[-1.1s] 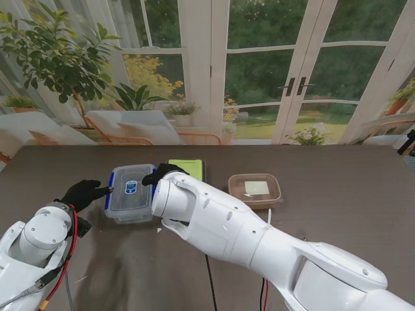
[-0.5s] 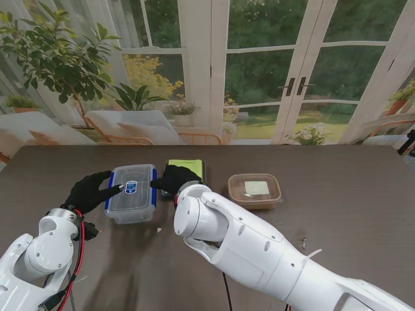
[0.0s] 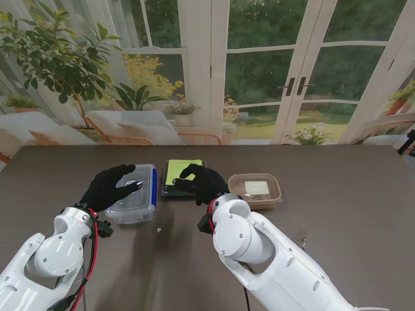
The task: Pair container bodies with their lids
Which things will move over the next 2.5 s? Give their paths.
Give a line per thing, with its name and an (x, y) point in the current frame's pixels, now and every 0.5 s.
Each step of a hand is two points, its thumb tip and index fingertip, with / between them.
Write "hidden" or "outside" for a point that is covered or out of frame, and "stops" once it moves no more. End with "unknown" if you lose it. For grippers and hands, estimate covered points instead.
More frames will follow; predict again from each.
left black-gloved robot hand: (141, 184)/(135, 167) (157, 192)/(150, 172) (175, 205)/(168, 184) (184, 212)/(176, 190) stops
right black-gloved robot hand: (174, 181)/(181, 176) (206, 184)/(206, 174) (238, 195)/(233, 183) (248, 205)/(244, 192) (249, 207)/(244, 195) (247, 207)/(243, 196)

